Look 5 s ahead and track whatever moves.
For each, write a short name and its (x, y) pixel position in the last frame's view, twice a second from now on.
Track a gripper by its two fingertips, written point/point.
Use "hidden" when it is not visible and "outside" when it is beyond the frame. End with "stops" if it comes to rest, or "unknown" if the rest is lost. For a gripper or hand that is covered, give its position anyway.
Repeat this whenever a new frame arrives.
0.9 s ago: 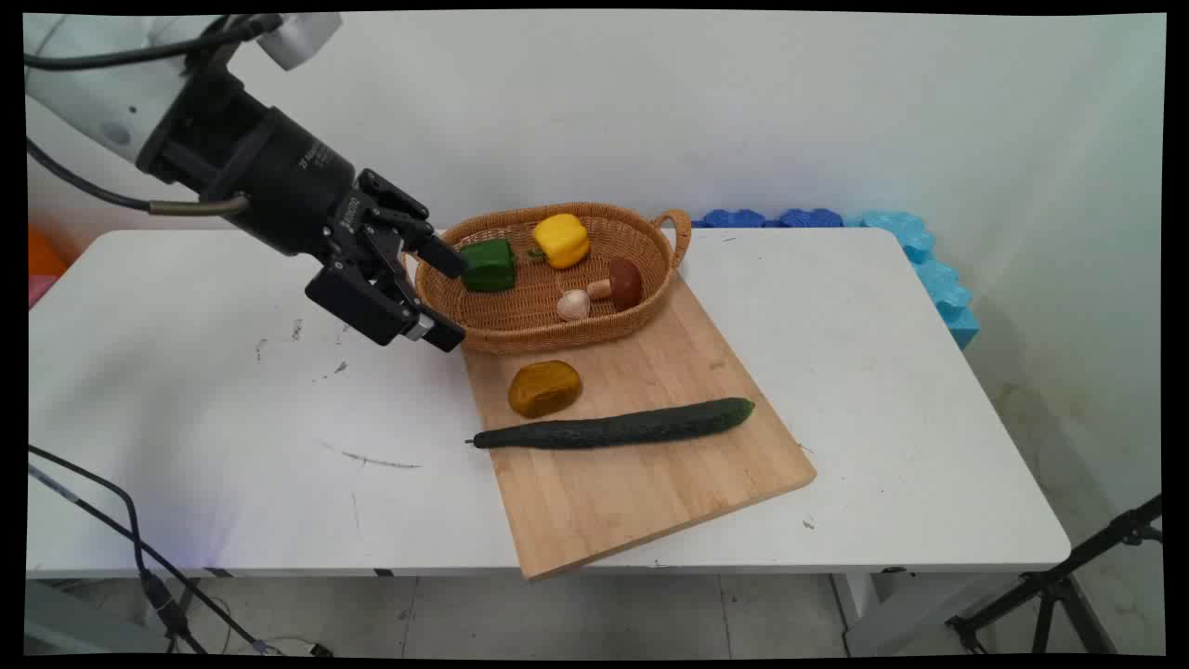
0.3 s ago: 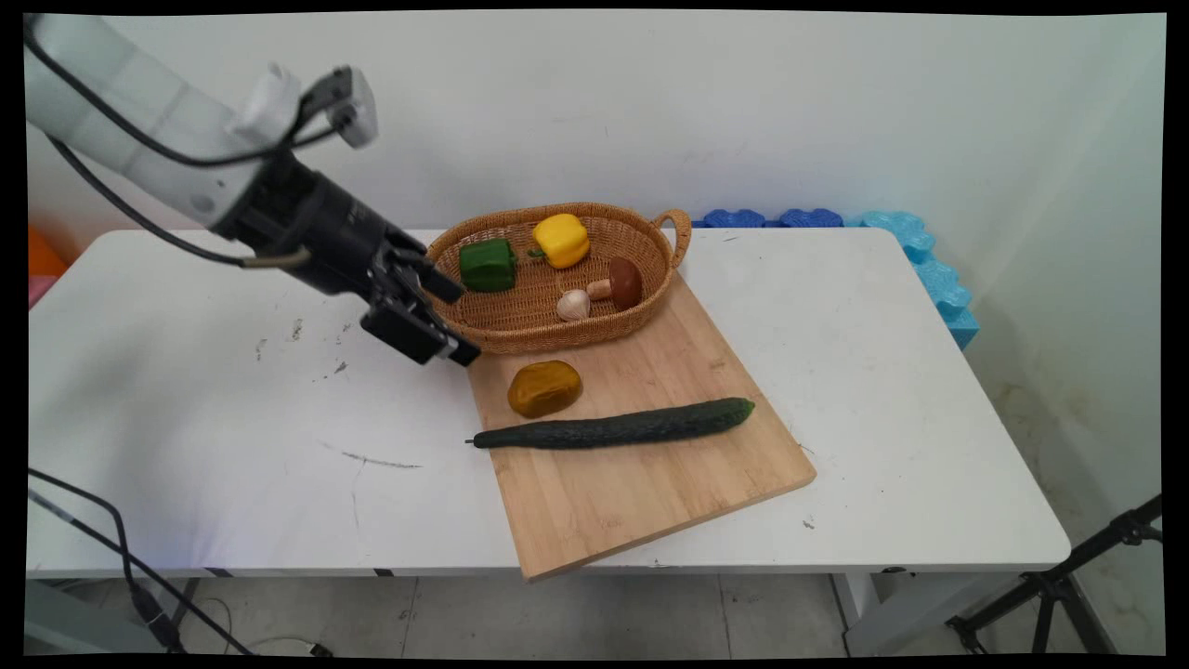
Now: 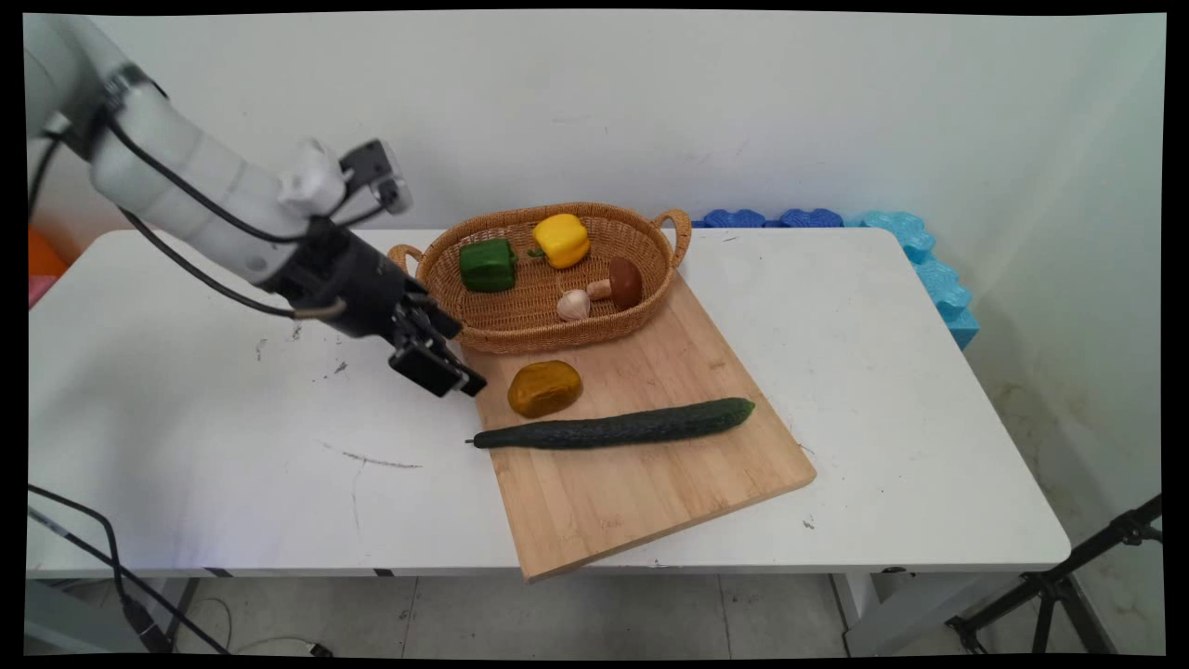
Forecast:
brown potato: (544, 388) (544, 388) (544, 388) (550, 392) (556, 396) (558, 387) (534, 337) (494, 275) (473, 254) (479, 275) (490, 292)
black robot gripper: (481, 387)/(457, 329) (503, 398)/(473, 346) (529, 405)/(496, 355) (541, 406)/(512, 364) (553, 407)/(528, 373) (558, 397)/(538, 369) (533, 348)/(514, 319) (494, 283)/(477, 256) (474, 262)/(459, 236) (482, 283)/(468, 257) (497, 295)/(482, 270)

